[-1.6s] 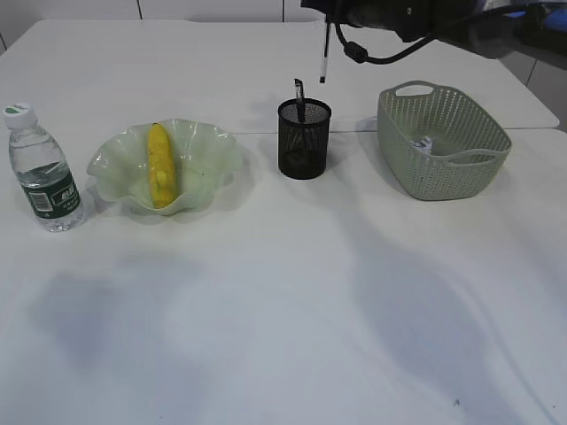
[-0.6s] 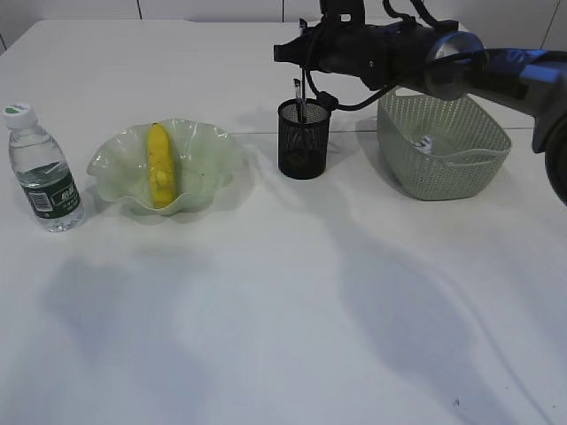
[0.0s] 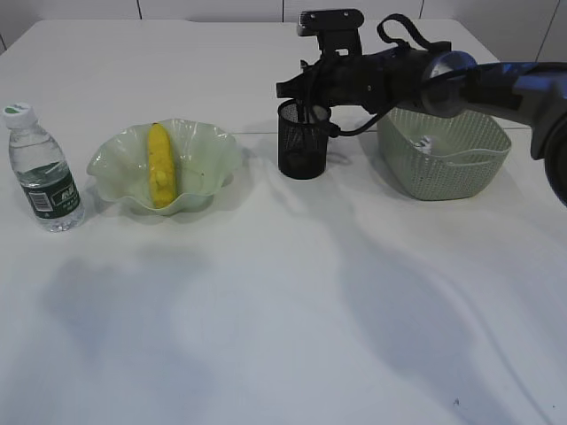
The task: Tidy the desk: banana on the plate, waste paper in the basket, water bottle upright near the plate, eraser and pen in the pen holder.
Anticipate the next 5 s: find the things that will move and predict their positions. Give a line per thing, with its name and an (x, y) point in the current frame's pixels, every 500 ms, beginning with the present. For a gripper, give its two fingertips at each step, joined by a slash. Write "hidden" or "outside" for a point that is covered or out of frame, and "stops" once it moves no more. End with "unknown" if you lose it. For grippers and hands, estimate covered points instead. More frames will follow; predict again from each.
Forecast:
black and clear pen: (306, 110) (306, 111) (307, 112) (302, 122) stops
robot's right gripper: (304, 86)/(309, 85) (305, 88)/(310, 87) (305, 88)/(311, 87) (302, 89)/(314, 87) (303, 47)/(317, 45) outside outside outside stops

